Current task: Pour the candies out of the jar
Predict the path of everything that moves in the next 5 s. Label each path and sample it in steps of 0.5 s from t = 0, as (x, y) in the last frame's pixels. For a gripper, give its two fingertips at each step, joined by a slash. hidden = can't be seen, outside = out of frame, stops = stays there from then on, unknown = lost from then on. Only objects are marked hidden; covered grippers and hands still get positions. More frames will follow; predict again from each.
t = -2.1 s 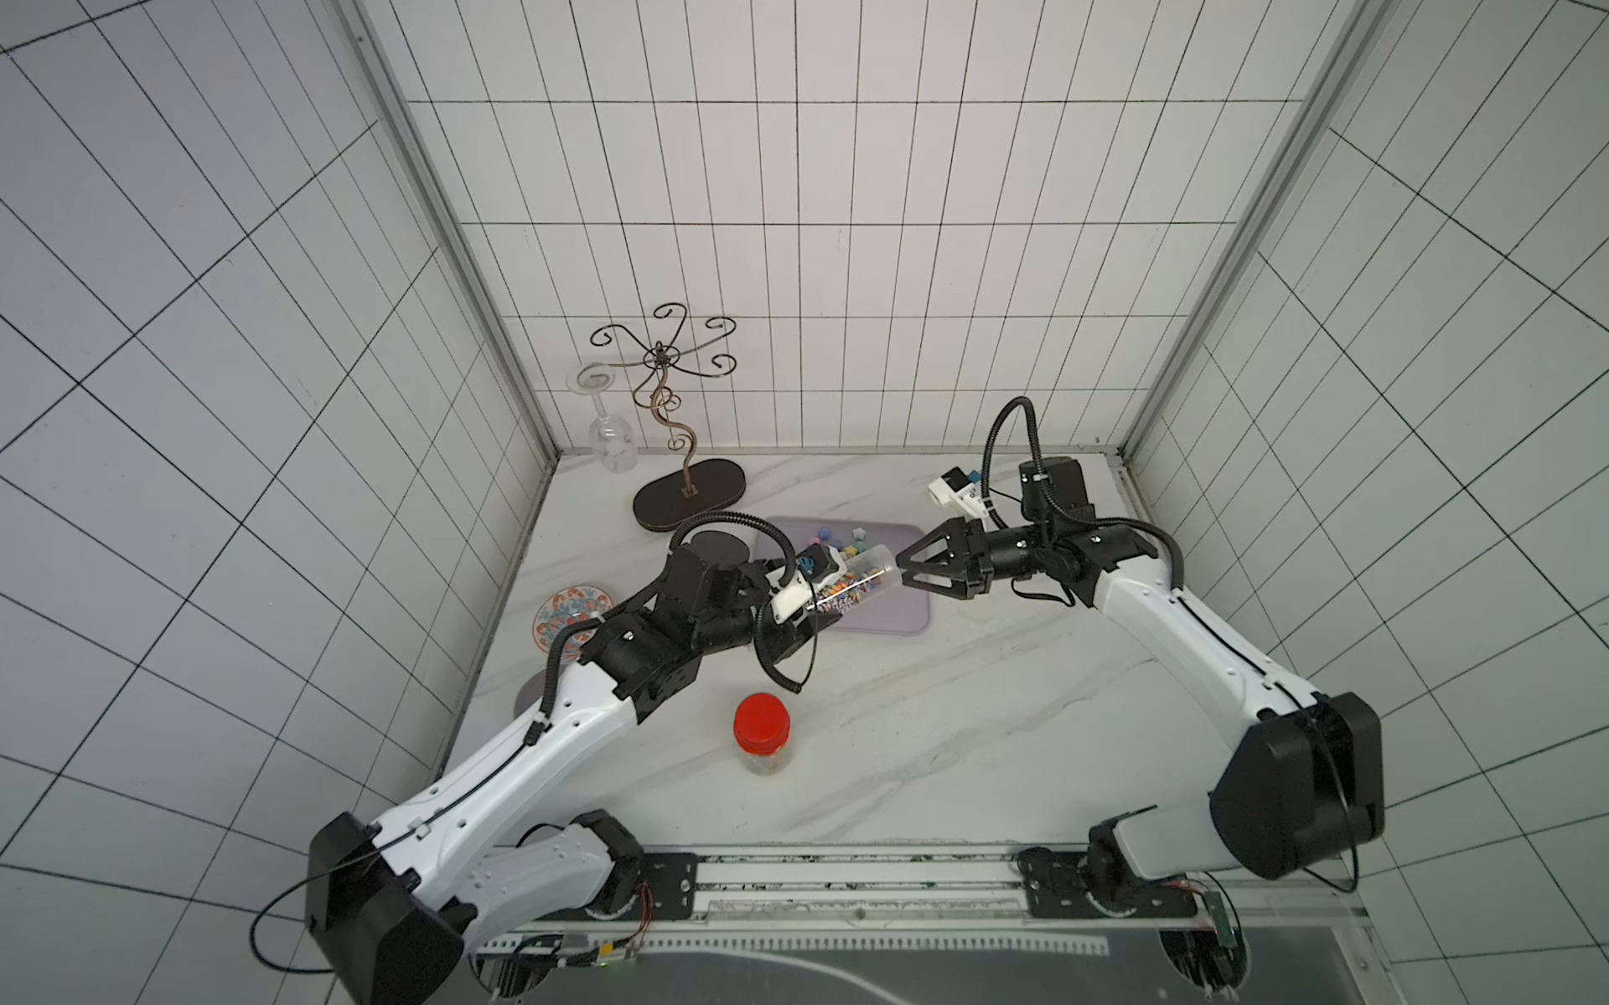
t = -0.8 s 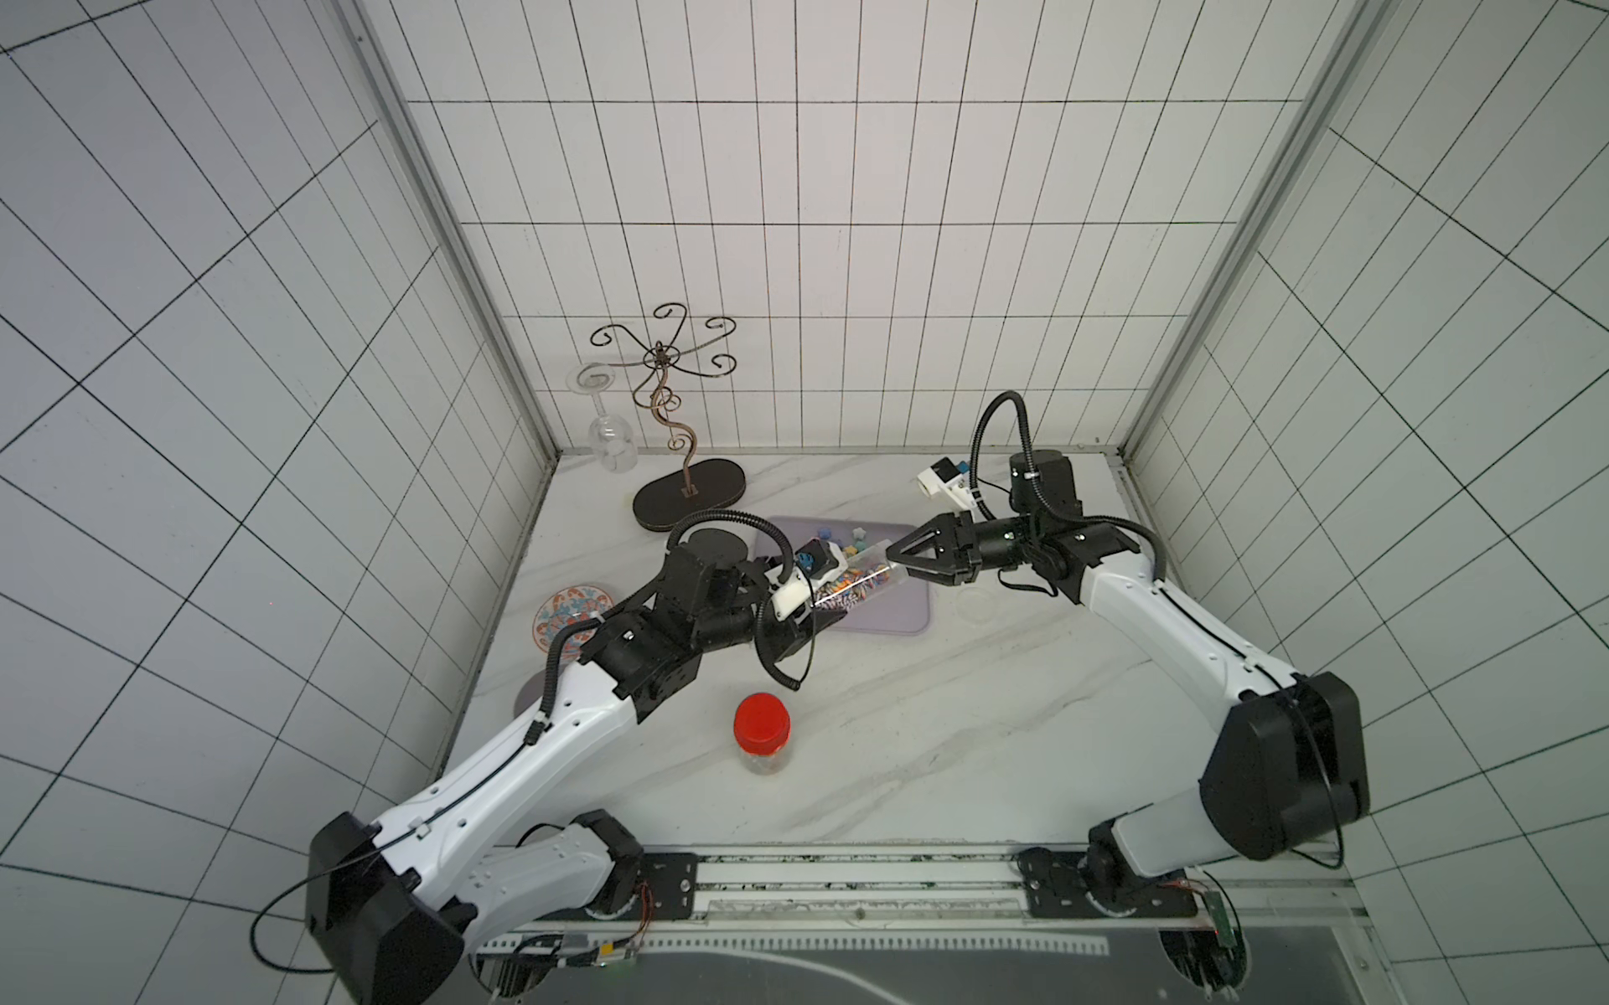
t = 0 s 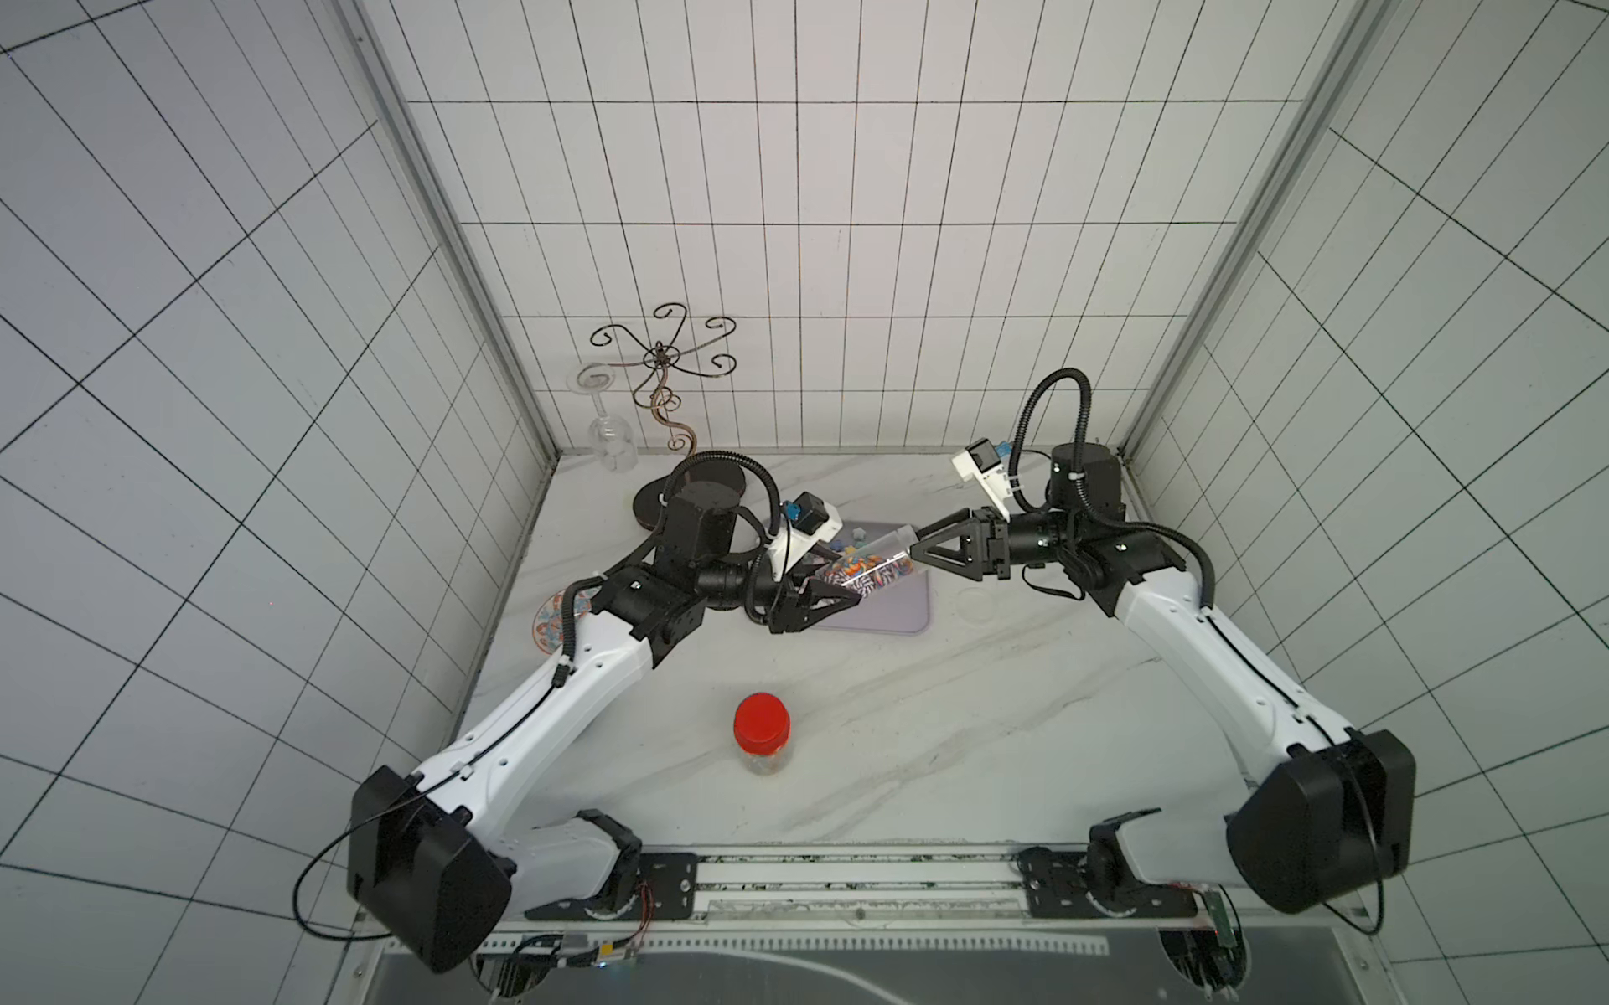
robot's right gripper: (909, 552)/(907, 543) (918, 564)/(912, 543) (922, 559)/(912, 533) (940, 511)/(936, 520) (924, 530)/(921, 549) (904, 553)/(903, 571) (899, 550)/(897, 563) (893, 548)/(892, 561) (893, 547)/(892, 558) (900, 547)/(898, 548) (916, 557)/(910, 542)

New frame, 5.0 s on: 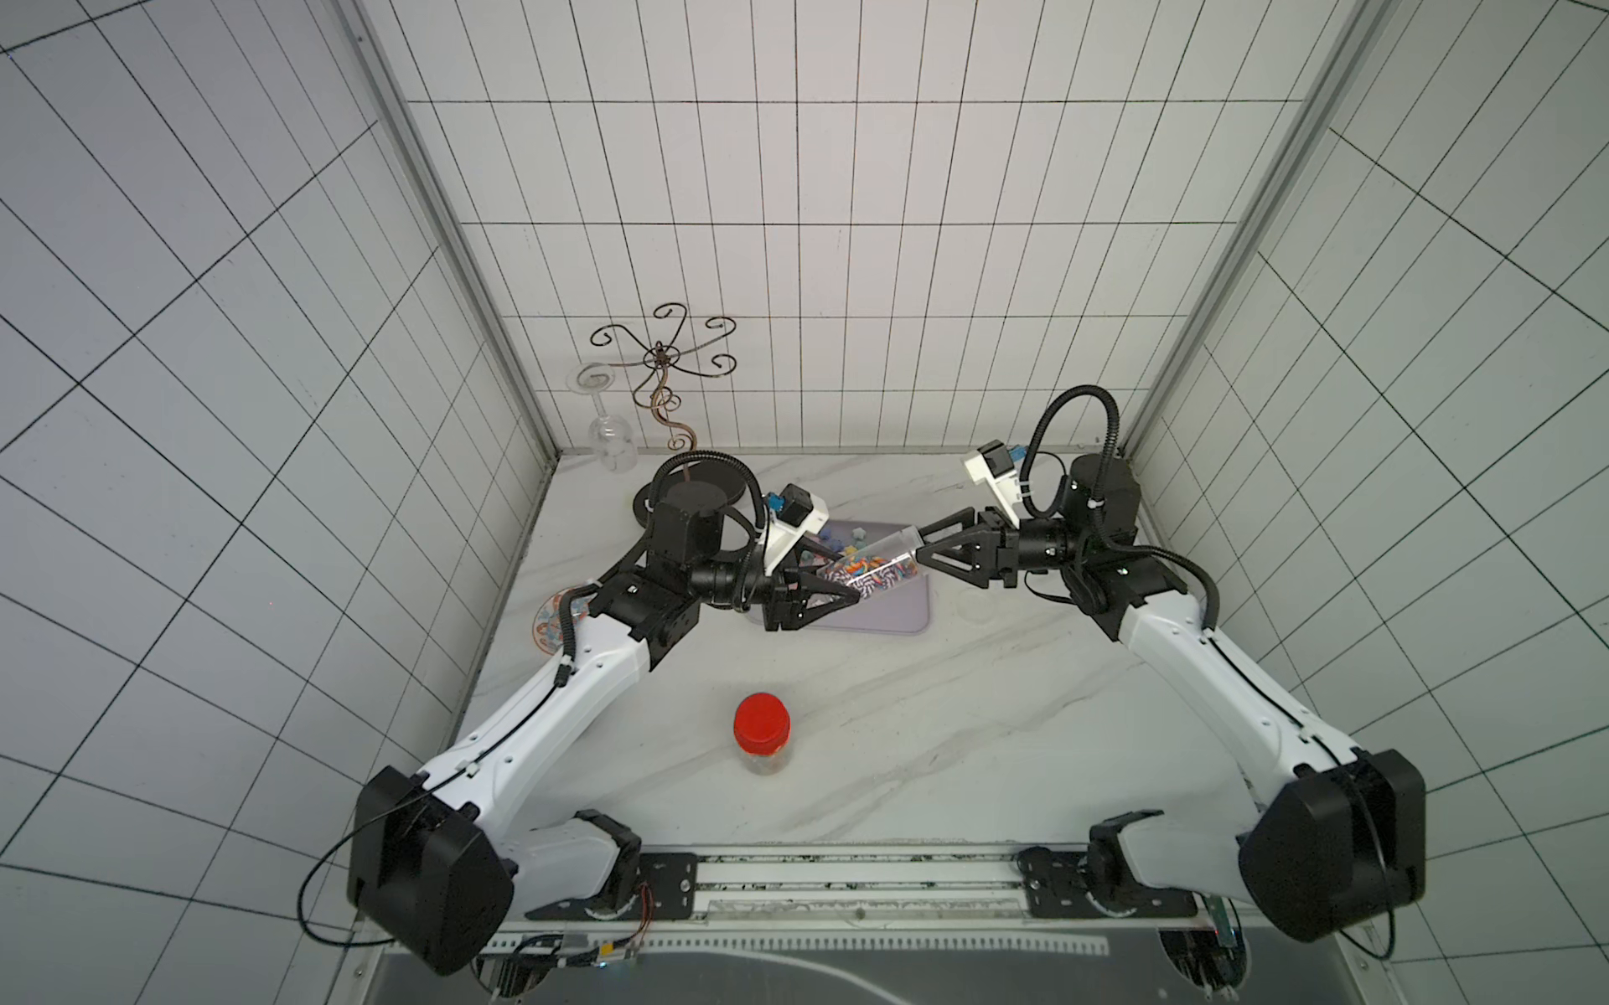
clear plastic jar: (875, 565) (880, 570) (877, 565) (877, 564) (876, 563) (870, 563) (865, 558) (853, 553) stops
clear jar lid: (915, 548) (923, 558) (920, 553) (922, 550) (932, 541) (948, 530) (960, 556) (991, 598) (973, 636) (963, 657) (965, 661)
colorful lollipop candies: (867, 573) (870, 578) (867, 575) (867, 572) (865, 569) (862, 568) (858, 563) (846, 558) stops
robot's left gripper: (848, 564)/(857, 594) (849, 569)/(854, 598) (849, 566)/(854, 595) (848, 562)/(854, 592) (847, 558)/(854, 589) (844, 559)/(850, 591) (840, 555)/(848, 586) (828, 545)/(842, 575) stops
robot's right gripper: (915, 555)/(910, 541) (920, 571)/(911, 549) (920, 564)/(911, 544) (923, 555)/(915, 537) (926, 548)/(919, 534) (944, 521)/(942, 514) (955, 553)/(974, 555) (990, 595)/(1020, 599) (963, 641)/(994, 643) (947, 655)/(982, 657) (945, 652)/(987, 653)

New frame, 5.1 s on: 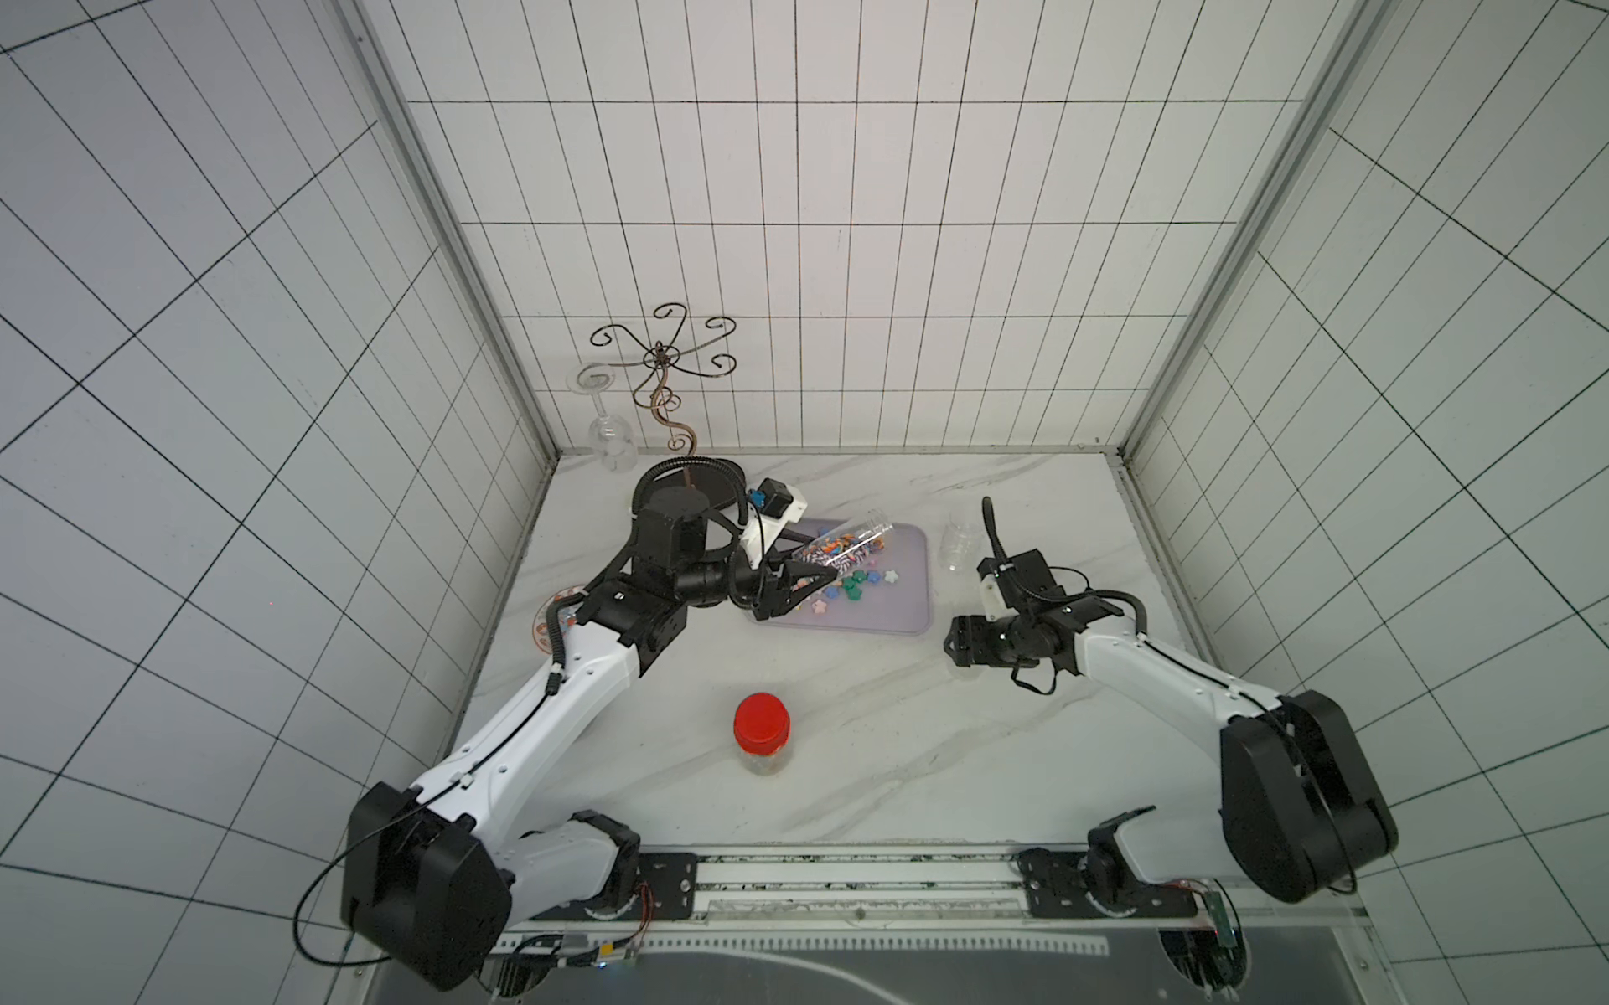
clear plastic jar: (842, 550) (826, 551) (816, 559) (812, 566) (809, 574) stops
colorful lollipop candies: (835, 555) (819, 561) (812, 566) (809, 568) (807, 574) (808, 582) (815, 574) (820, 581) stops
robot's left gripper: (817, 545)/(834, 572) (804, 559)/(826, 580) (793, 568)/(817, 584) (784, 568)/(810, 581) (777, 573)/(804, 586) (771, 583)/(798, 598) (778, 558)/(806, 573) stops
robot's right gripper: (948, 646)/(989, 648) (961, 616)/(1000, 621) (957, 619)/(995, 624) (957, 615)/(995, 622) (957, 617)/(994, 625) (959, 608)/(998, 616) (959, 592)/(997, 602) stops

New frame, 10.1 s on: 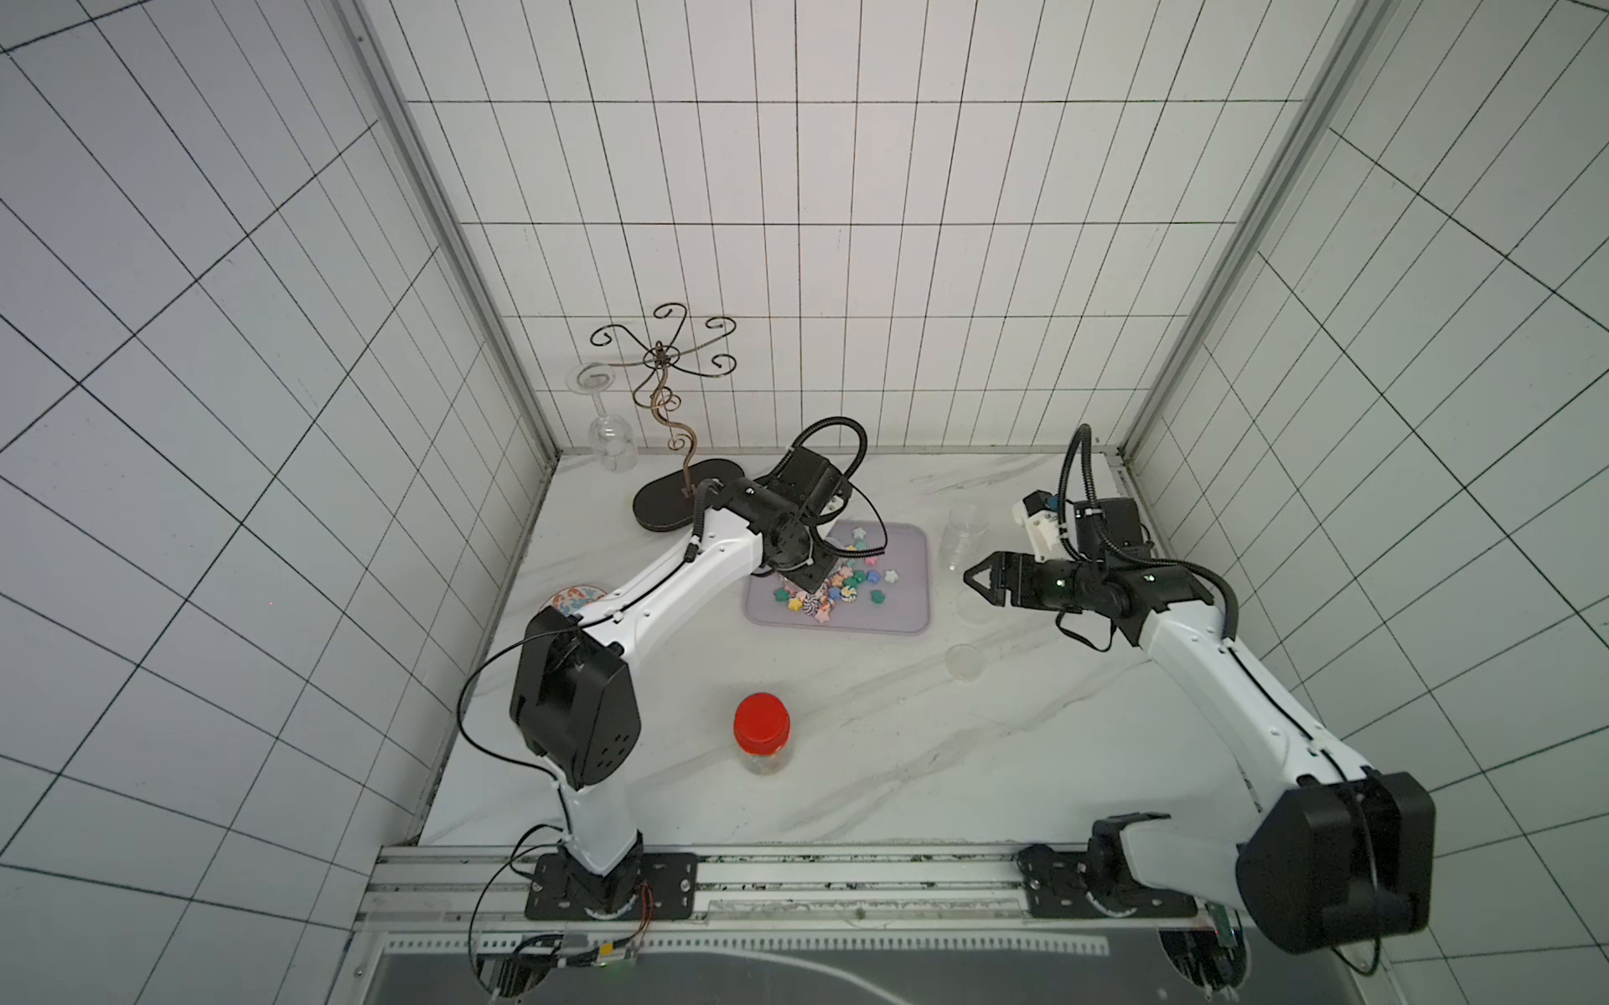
clear plastic jar: (820, 578) (812, 588) (812, 590) (812, 577) (812, 563) (814, 566) (816, 574) (816, 578) (812, 564) (807, 550) (850, 553)
robot's right gripper: (966, 576)/(1002, 581) (965, 576)/(1000, 581) (959, 581)/(994, 586) (956, 583)/(991, 588) (951, 583)/(985, 587) (951, 583)/(986, 587) (951, 584)/(986, 587) (951, 585)/(985, 588) (951, 584)/(986, 588) (941, 586)/(967, 588) (923, 553)/(938, 549)

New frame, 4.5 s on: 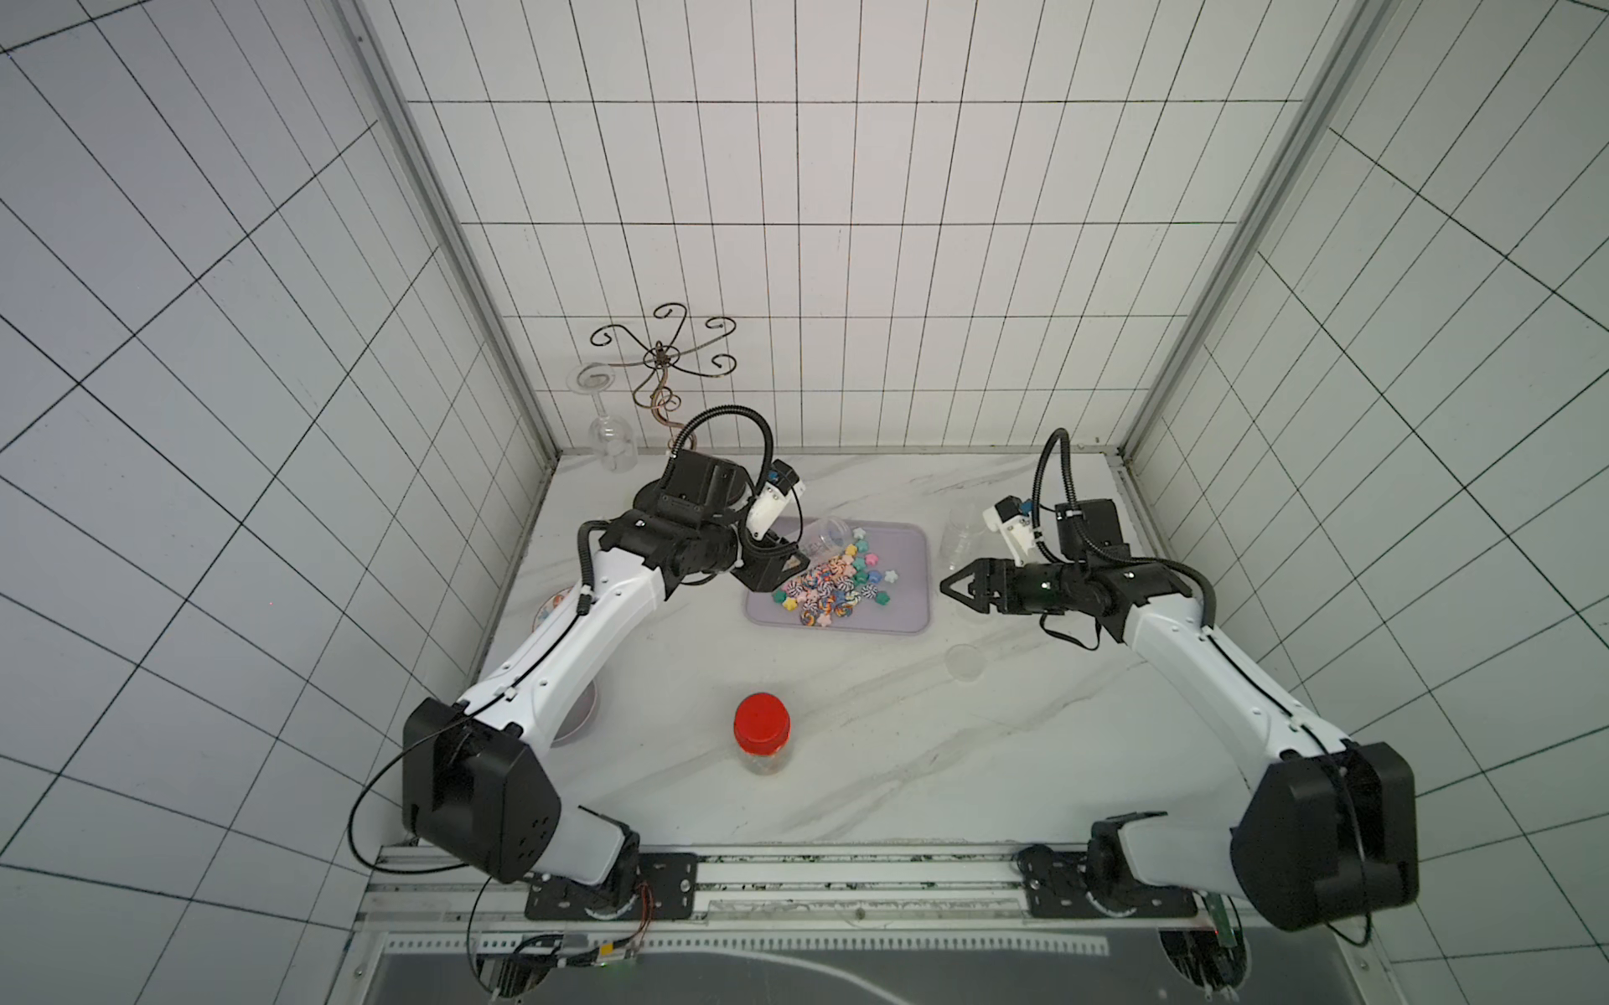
clear plastic jar: (807, 550) (850, 553) (852, 555) (853, 556) (854, 557) (858, 563) (862, 569) (937, 571) (978, 567) (966, 578) (954, 595)
robot's left gripper: (784, 547)/(808, 566) (827, 555)/(841, 574) (832, 558)/(845, 576) (834, 559)/(846, 577) (837, 560)/(847, 578) (836, 555)/(848, 578) (824, 542)/(846, 574) (792, 521)/(827, 552) (733, 503)/(788, 531) stops
robot's right gripper: (941, 586)/(967, 588) (923, 553)/(938, 549) (904, 549)/(914, 543) (893, 555)/(901, 549) (891, 543)/(893, 542) (892, 534)/(893, 534) (896, 545)/(897, 545) (954, 556)/(956, 556) (992, 540)/(994, 540) (961, 551)/(962, 551) (949, 577)/(950, 577)

